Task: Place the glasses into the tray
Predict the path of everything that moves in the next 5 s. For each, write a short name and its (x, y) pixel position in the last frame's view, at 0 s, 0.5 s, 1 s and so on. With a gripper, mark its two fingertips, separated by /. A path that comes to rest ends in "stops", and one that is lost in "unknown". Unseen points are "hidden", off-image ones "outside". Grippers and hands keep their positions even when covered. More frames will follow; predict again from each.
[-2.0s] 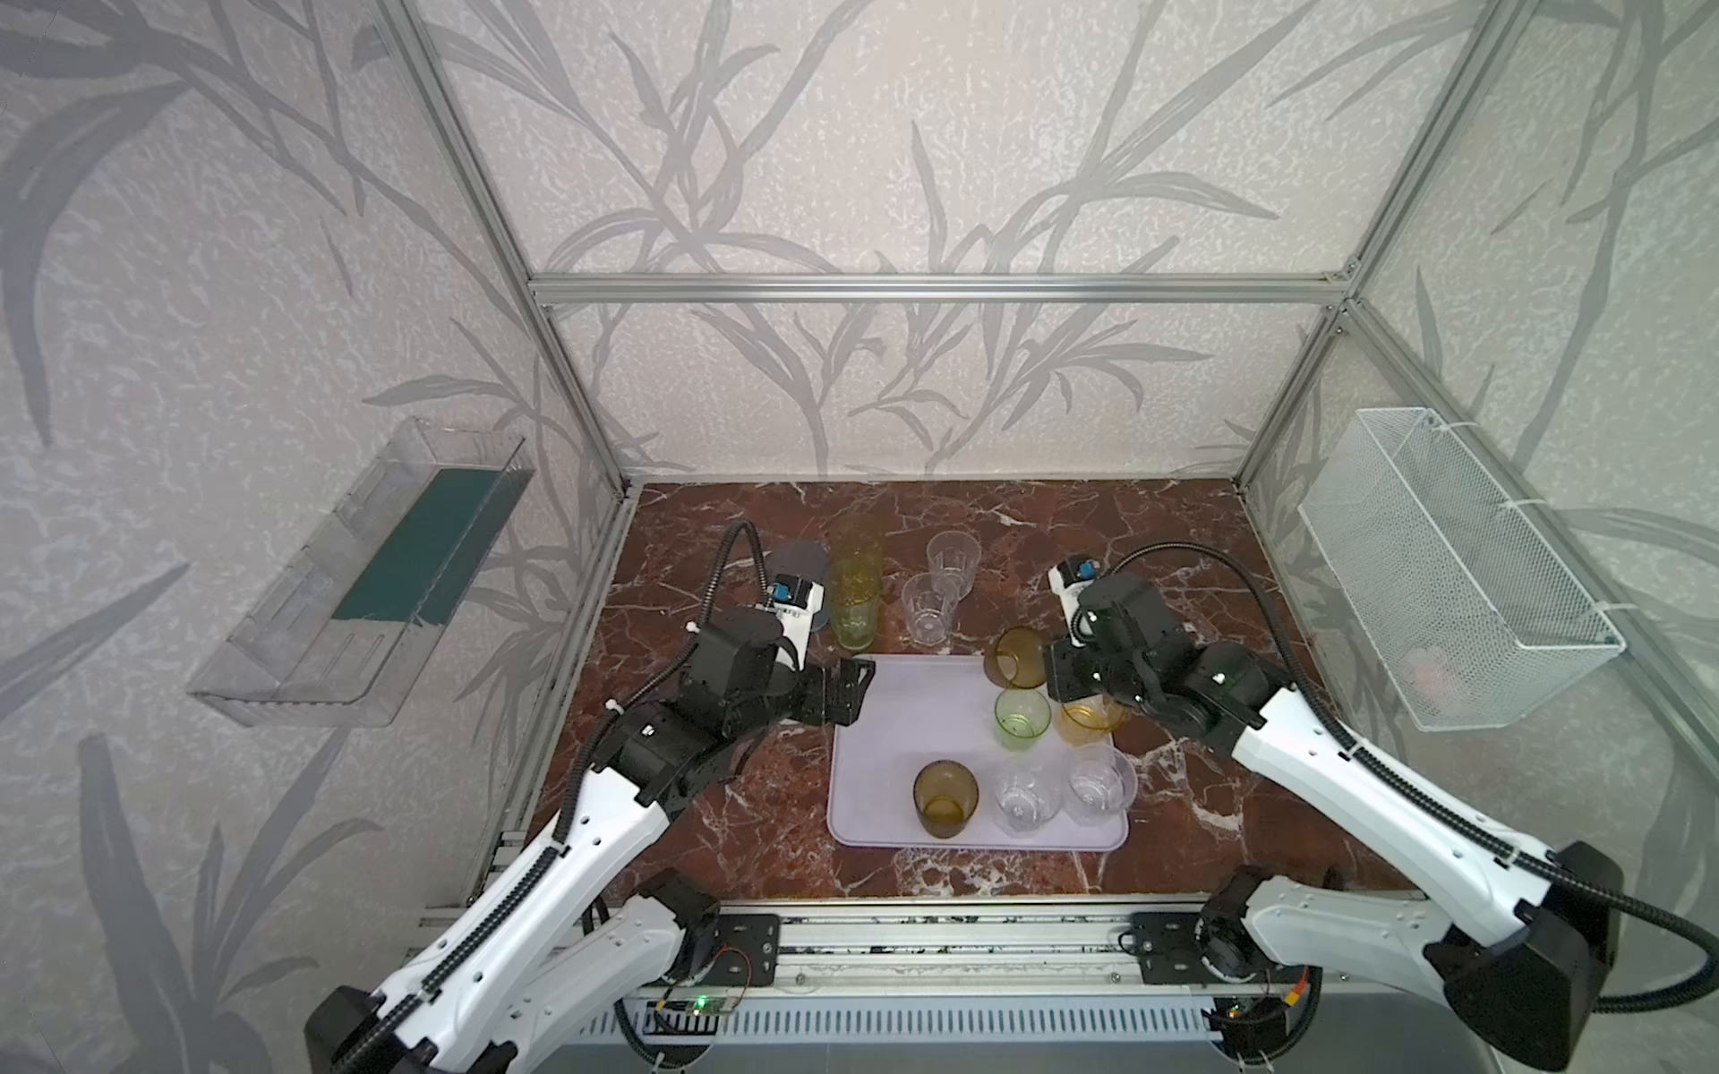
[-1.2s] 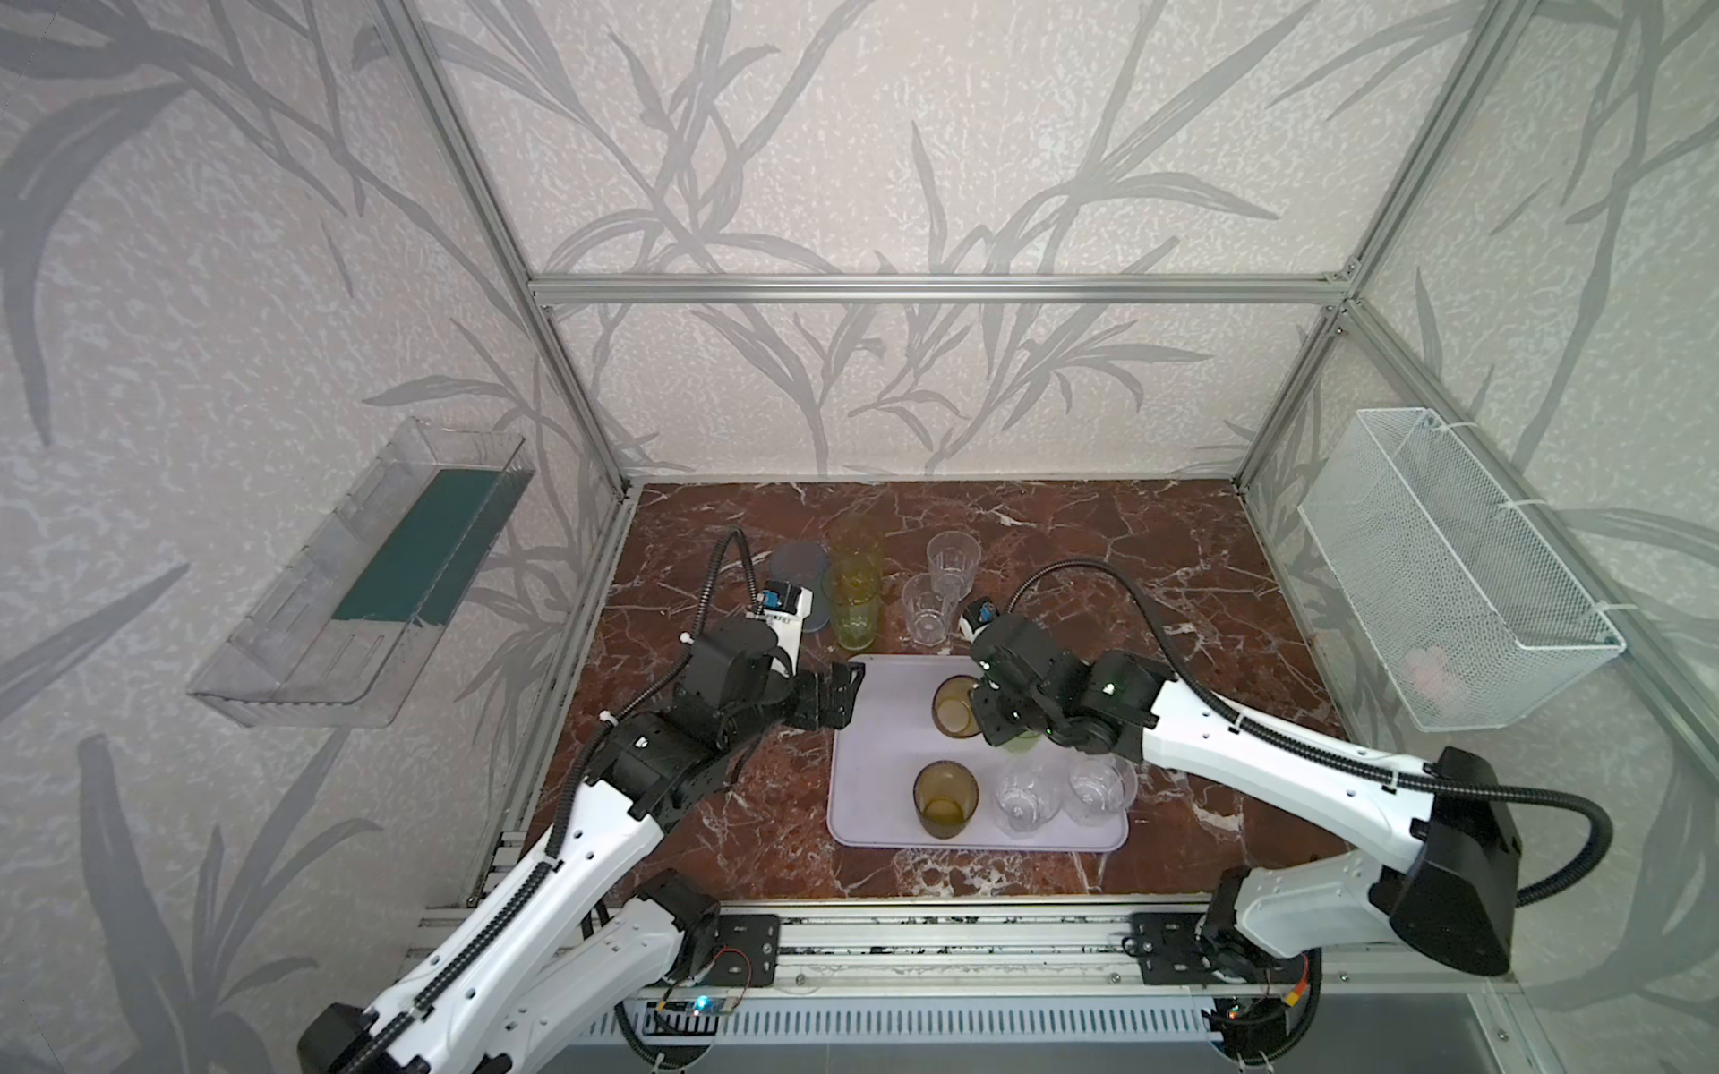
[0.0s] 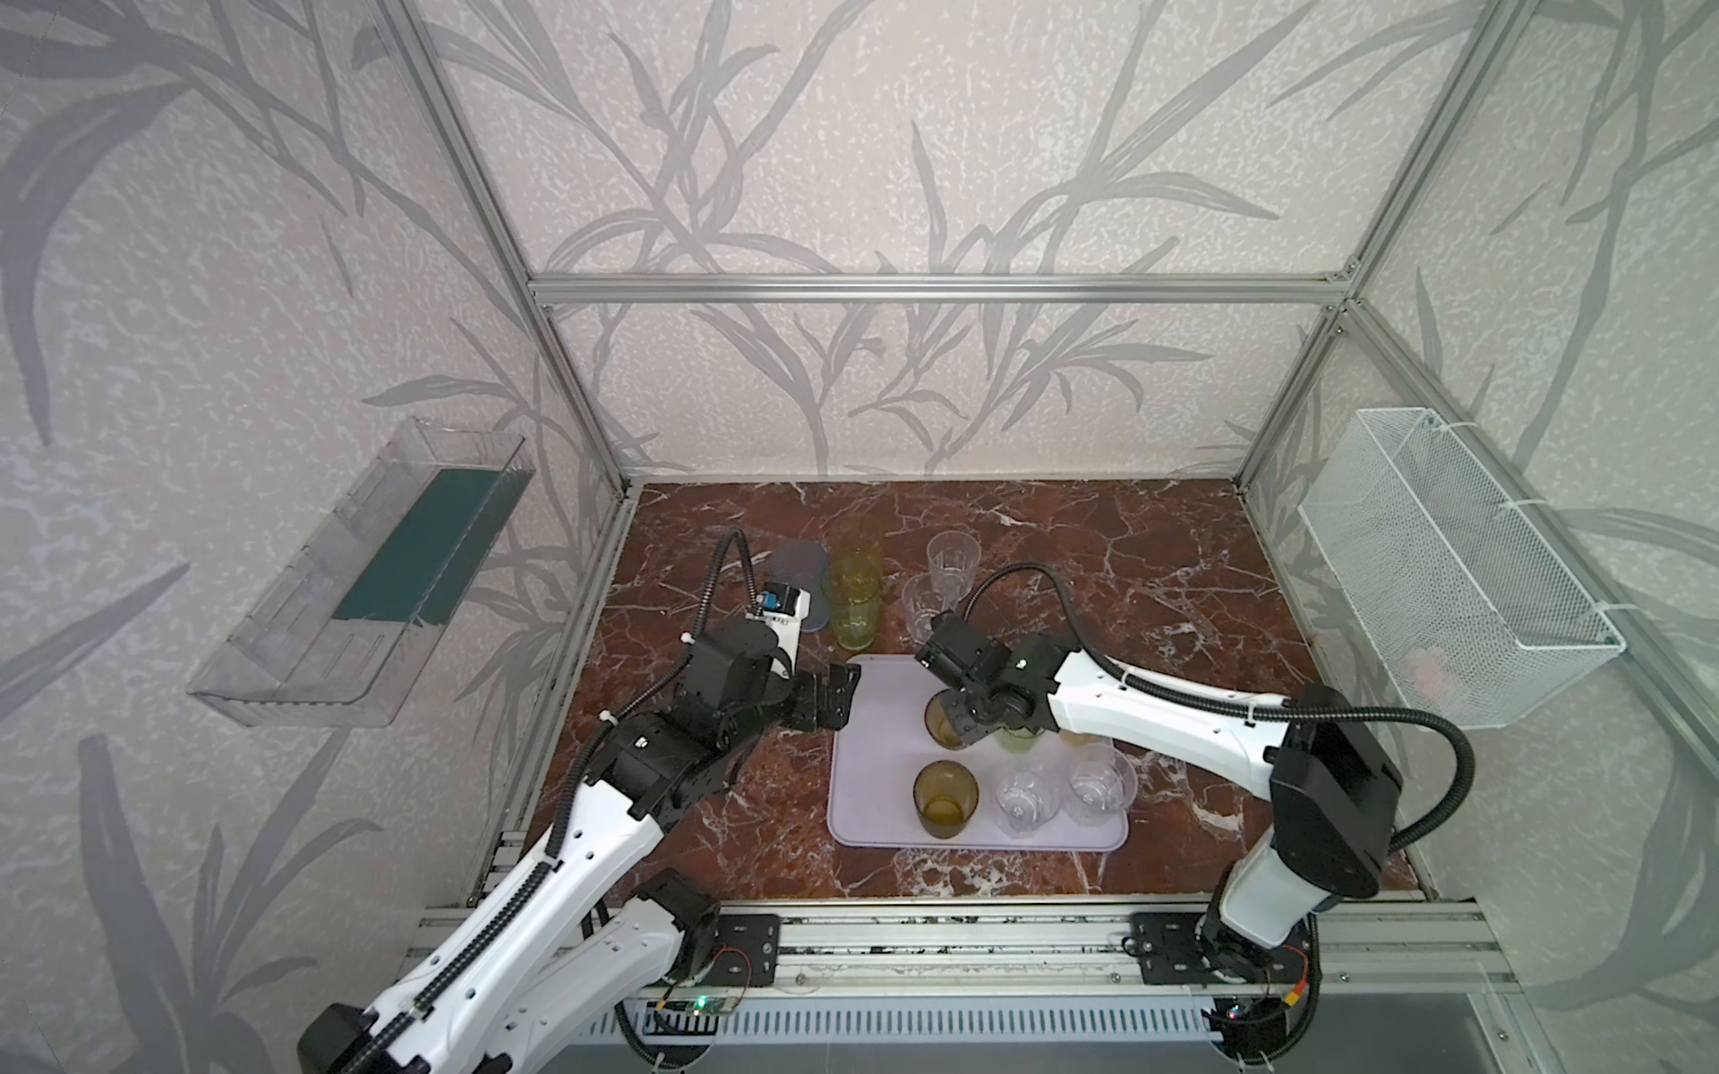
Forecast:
clear faceted glass: (954, 567) (954, 567) (954, 567) (954, 567) (952, 567) (950, 567) (949, 567) (953, 568) (976, 575) (1002, 590) (1027, 613)
robot's left gripper: (788, 656)/(858, 670) (788, 657)/(858, 671) (789, 658)/(858, 672) (791, 653)/(860, 674) (791, 653)/(859, 675) (789, 652)/(858, 673) (786, 651)/(855, 672) (785, 651)/(855, 671) (785, 653)/(855, 670) (791, 656)/(859, 665) (828, 663)/(889, 661)
robot's right gripper: (972, 705)/(976, 703) (951, 714)/(988, 694) (936, 632)/(998, 614) (934, 542)/(986, 540) (970, 541)/(997, 539) (970, 548)/(989, 546) (973, 545)/(979, 545) (975, 548)/(979, 548) (996, 562)/(999, 561) (1035, 567)/(1039, 567) (1058, 607)/(1062, 607)

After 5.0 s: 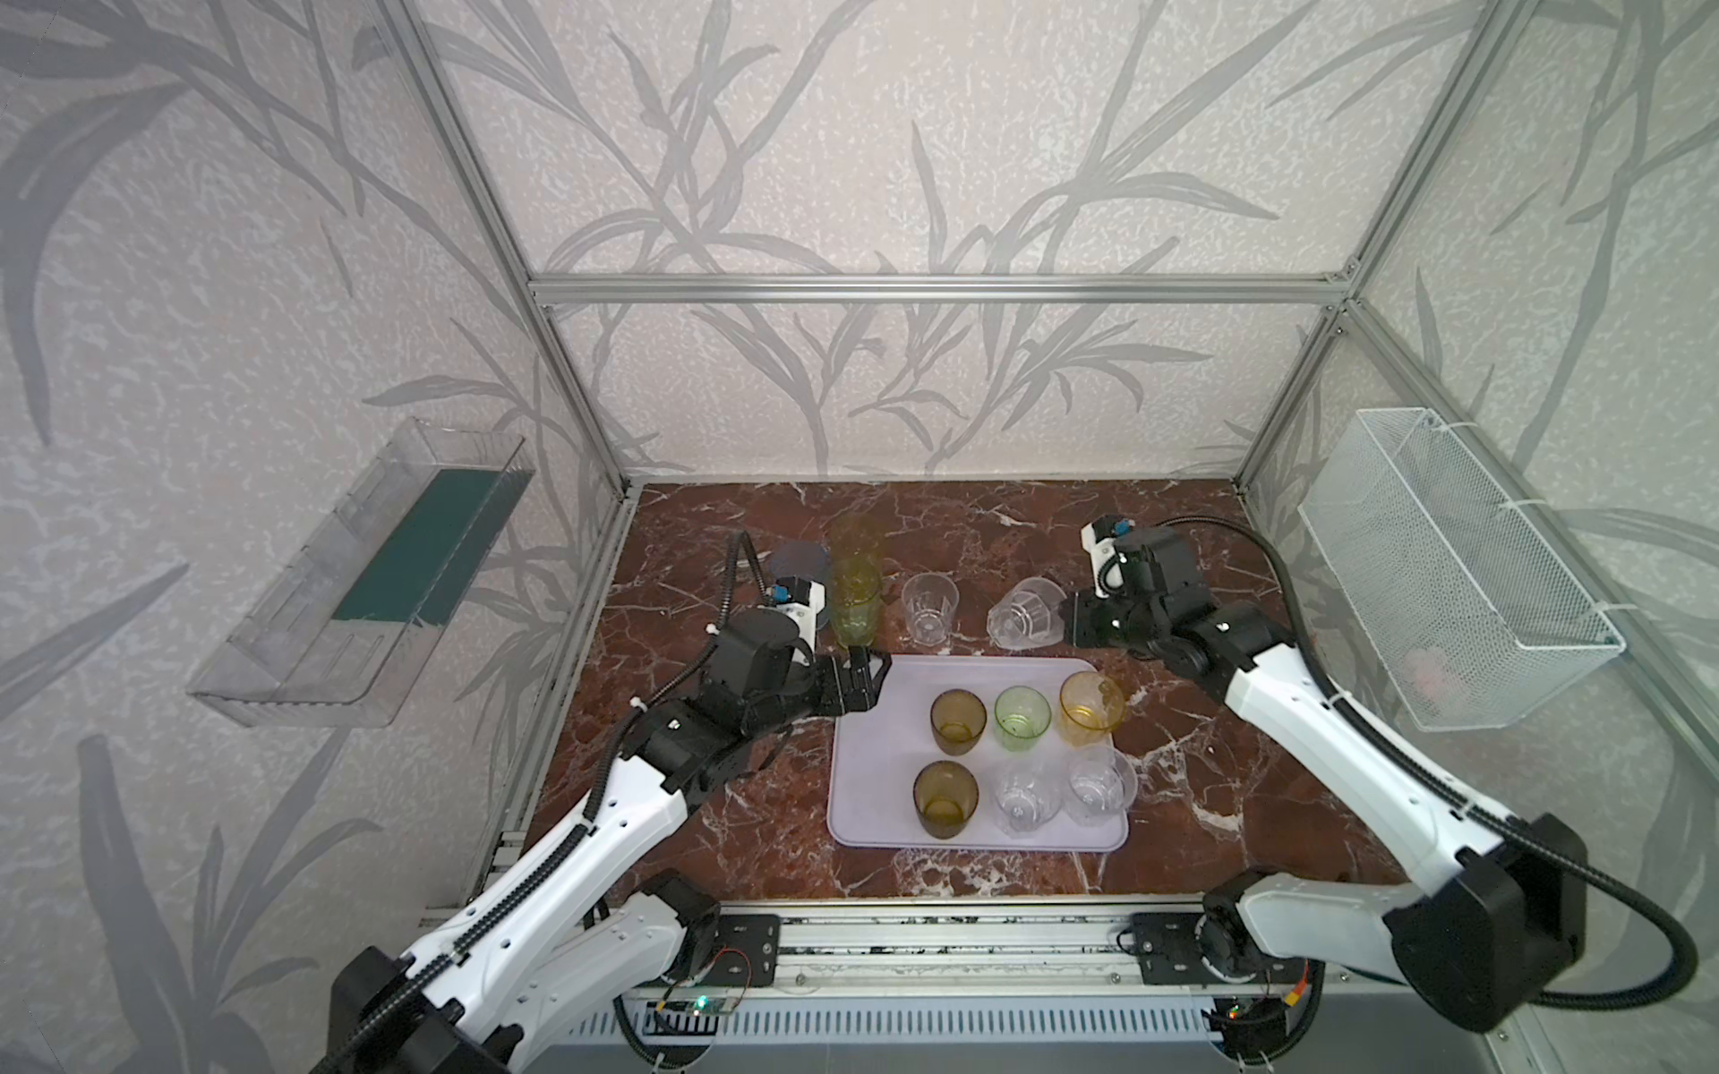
clear faceted glass: (1029, 615) (1010, 647) (948, 714) (916, 756) (889, 782) (877, 786) stops
robot's left gripper: (831, 663)/(891, 660) (855, 683)/(909, 675) (813, 696)/(868, 683) (777, 718)/(832, 695) (776, 721)/(828, 694) (771, 725)/(823, 697) (768, 724)/(819, 697) (767, 724)/(818, 697) (770, 714)/(821, 691) stops
robot's right gripper: (1059, 609)/(1063, 609) (1040, 640)/(1044, 640) (978, 688)/(981, 686) (941, 722)/(945, 719) (910, 753)/(913, 750) (902, 761)/(906, 758) (887, 763)/(892, 759) (845, 769)/(903, 724) (874, 636)/(936, 611) (932, 572)/(984, 566) (942, 582)/(973, 577)

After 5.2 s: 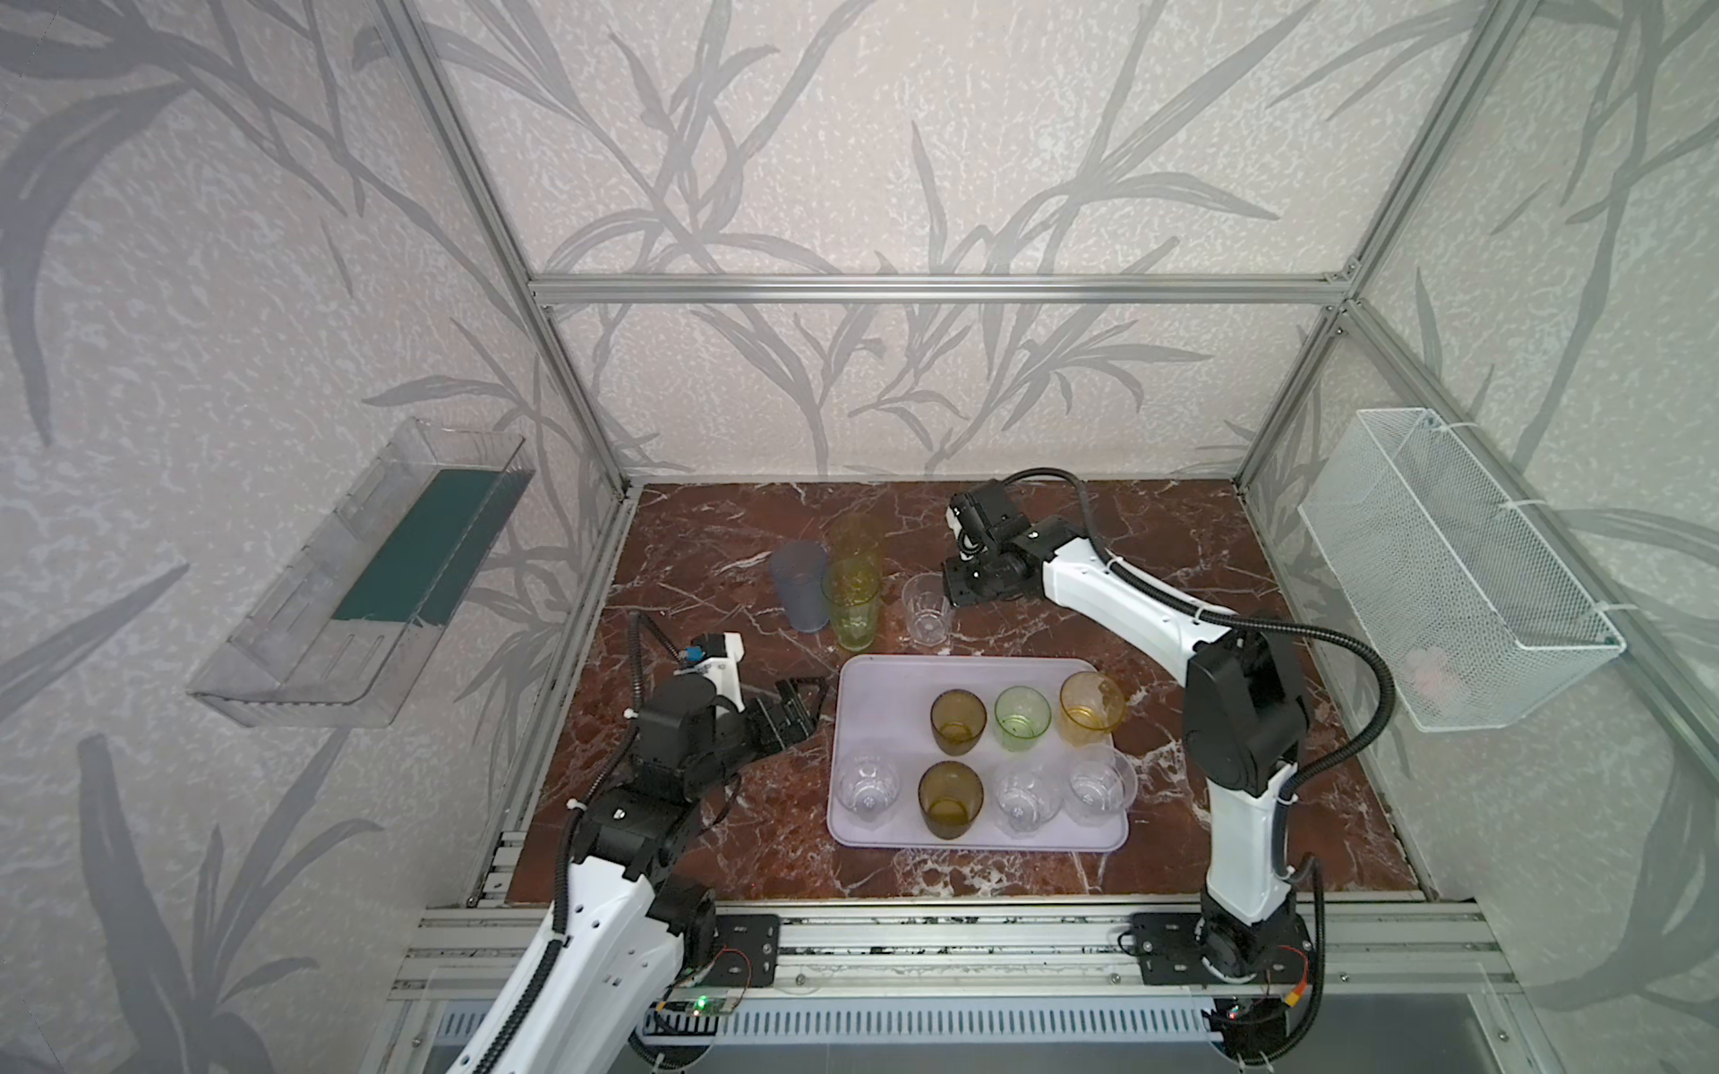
clear faceted glass: (929, 609) (929, 609) (930, 611) (932, 612) (935, 609) (935, 607) (956, 609) (982, 616) (990, 629) (972, 650) (953, 673)
robot's right gripper: (945, 588)/(973, 582) (952, 590)/(975, 585) (953, 592)/(968, 588) (954, 587)/(966, 584) (955, 588)/(962, 586) (959, 588)/(963, 587) (984, 596)/(988, 595) (1013, 605)/(1017, 604) (1023, 619)/(1027, 618) (998, 639)/(1002, 638) (978, 661)/(982, 659)

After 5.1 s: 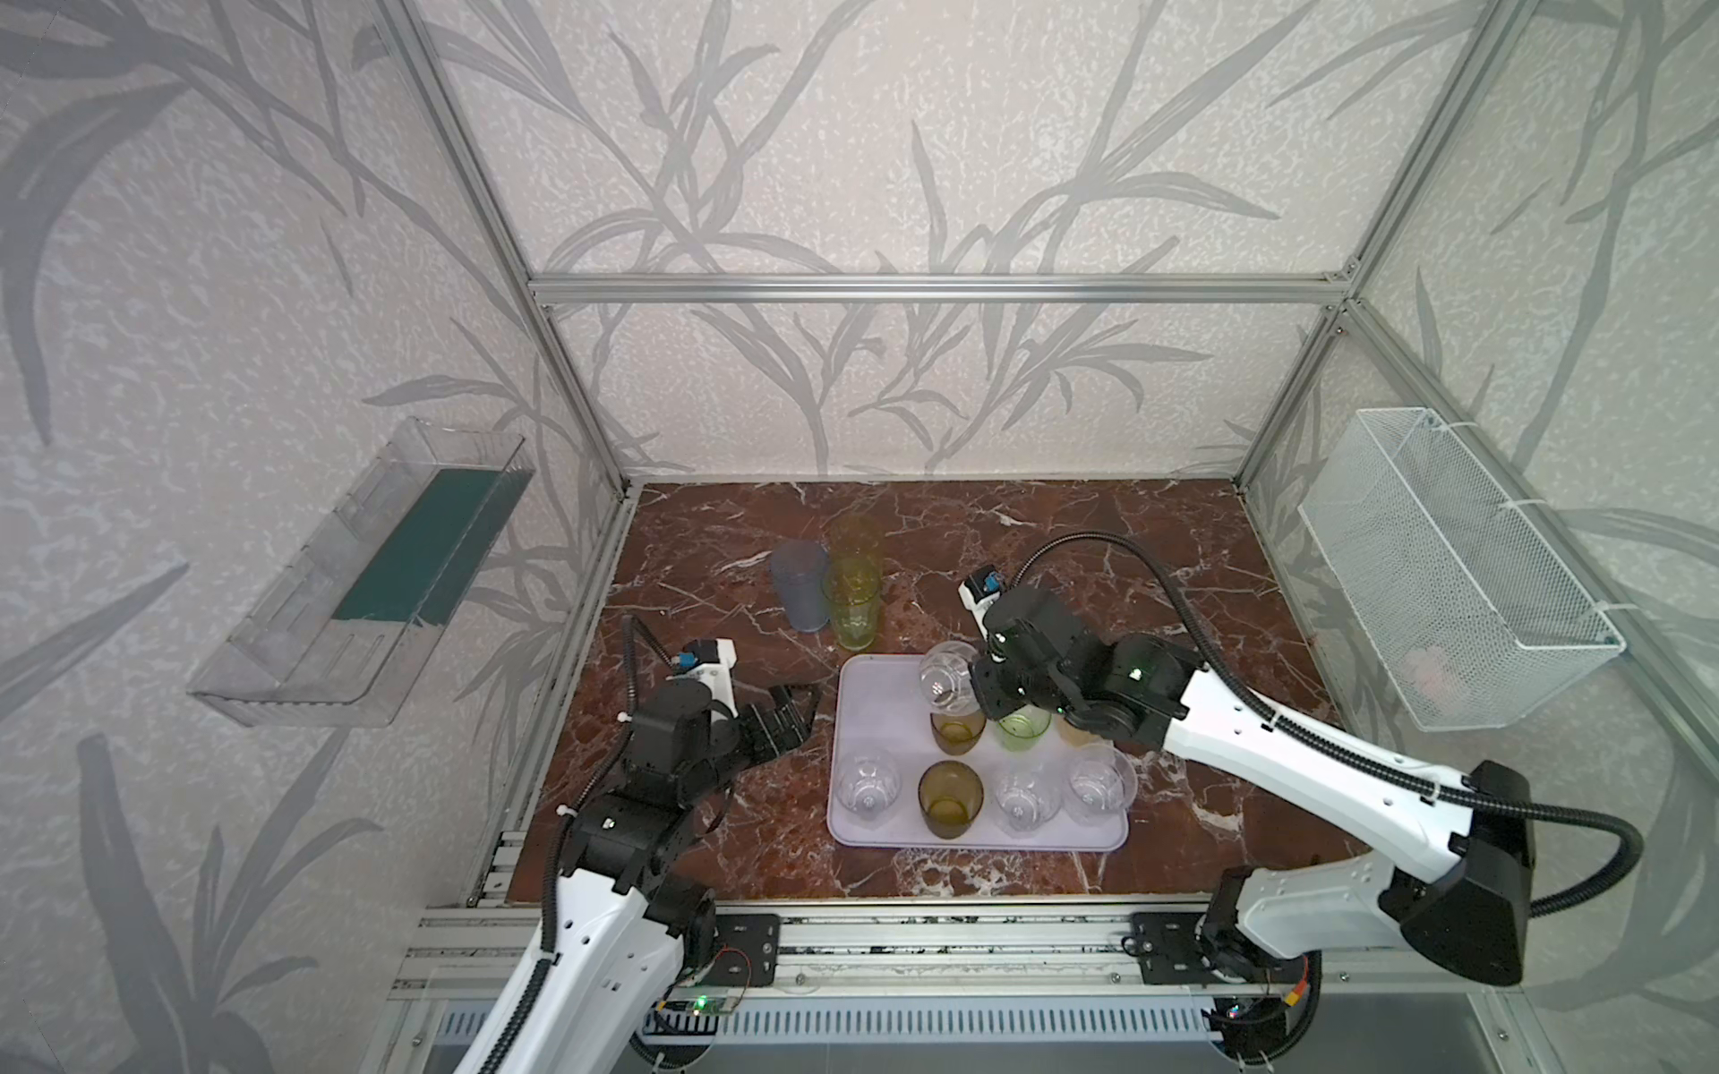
clear faceted glass: (951, 677) (932, 701) (916, 717) (896, 717) (888, 719) stops
robot's left gripper: (767, 713)/(819, 691) (765, 712)/(818, 690) (762, 714)/(816, 692) (762, 714)/(815, 692) (762, 714)/(815, 692) (762, 715)/(815, 693) (762, 715)/(815, 693) (761, 710)/(815, 687) (757, 680)/(812, 658) (763, 671)/(818, 650) (765, 666)/(819, 646)
robot's right gripper: (975, 663)/(979, 660) (956, 679)/(961, 677) (940, 696)/(944, 694) (916, 691)/(920, 689) (912, 696)/(916, 694) (907, 701)/(910, 698) (893, 701)/(921, 683) (870, 670)/(927, 638) (892, 569)/(950, 554) (885, 527)/(938, 515) (883, 532)/(914, 524)

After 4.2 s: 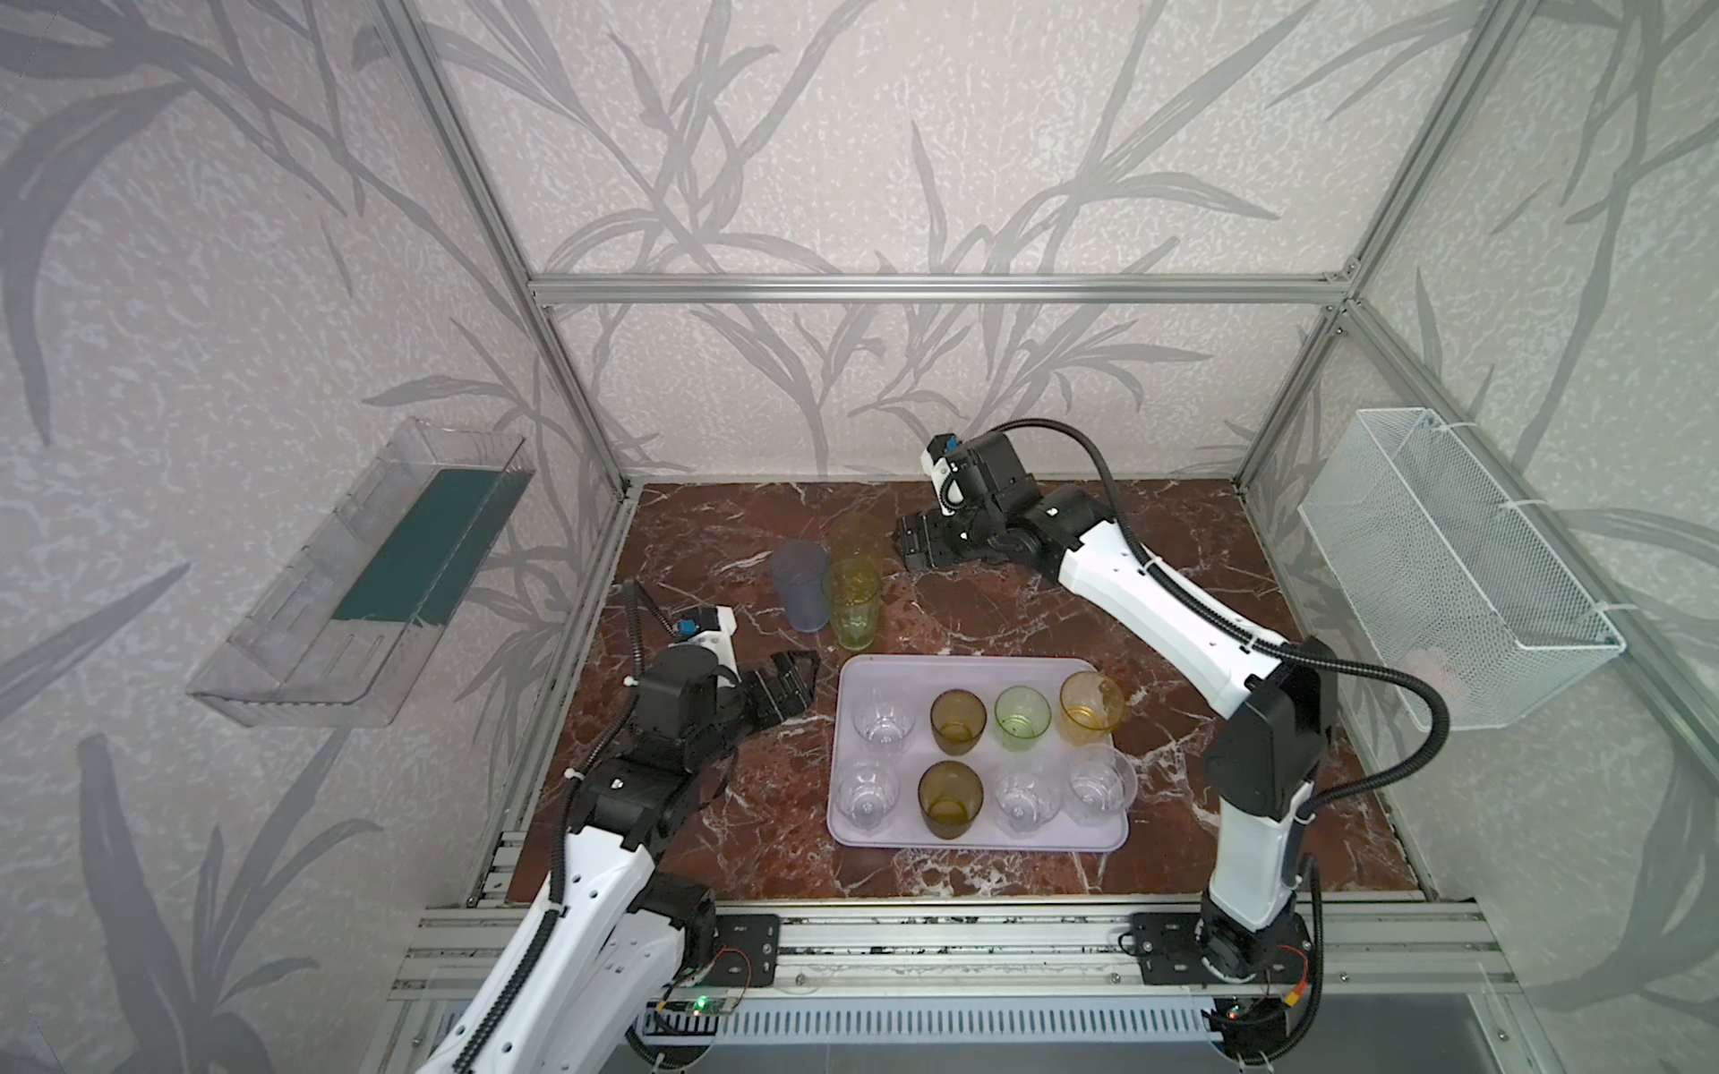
tall yellow glass: (857, 558) (857, 558) (857, 558) (857, 558) (857, 558) (857, 558) (859, 558) (864, 558) (878, 554) (921, 542) (980, 548)
robot's right gripper: (891, 544)/(948, 532) (880, 524)/(921, 514) (884, 530)/(910, 523) (876, 534)/(899, 530) (875, 533)/(897, 529) (877, 529)/(894, 526) (879, 541)/(896, 537) (892, 537)/(897, 536) (904, 543)/(909, 542) (941, 518)/(947, 517) (1014, 538)/(1019, 537)

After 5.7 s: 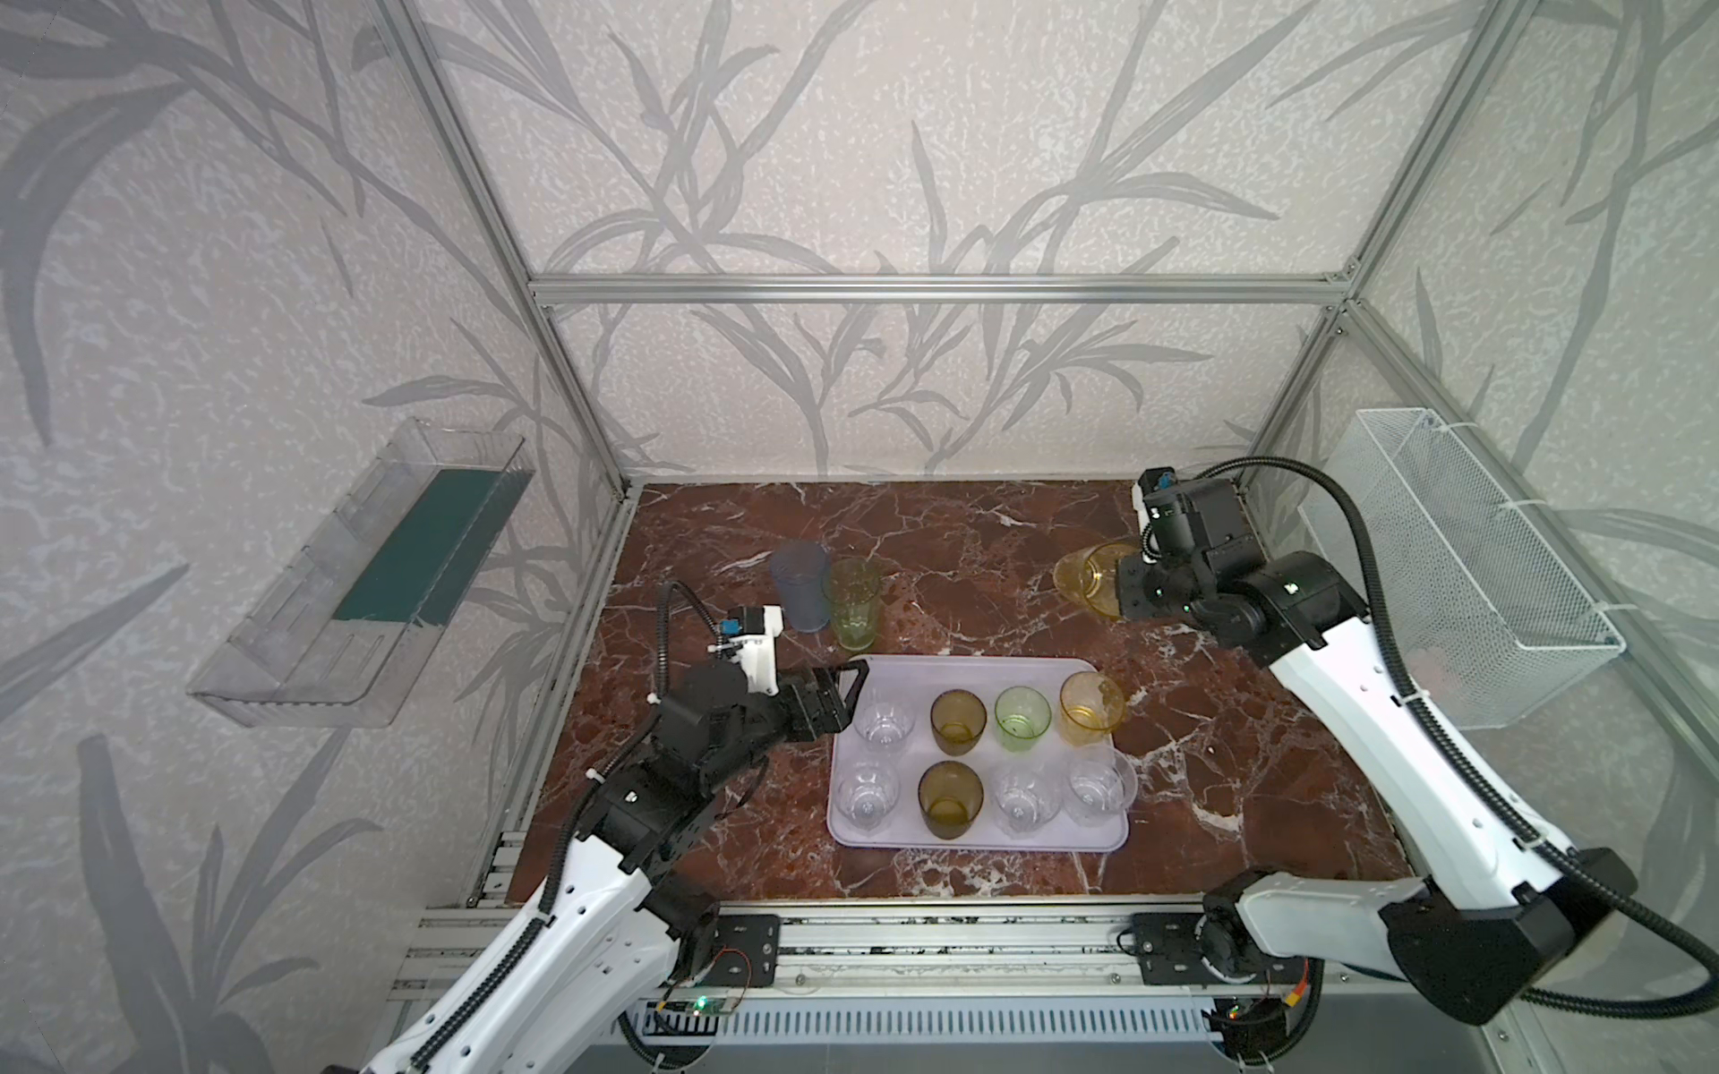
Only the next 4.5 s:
tall yellow glass: (1096, 577) (1119, 602) (1100, 610) (1077, 631) (1072, 642) (1074, 647) stops
robot's right gripper: (1131, 573)/(1138, 572) (1154, 599)/(1161, 599) (1135, 608)/(1141, 607) (1111, 625)/(1117, 624) (1100, 636)/(1106, 635) (1084, 641)/(1111, 636) (1083, 640)/(1107, 636) stops

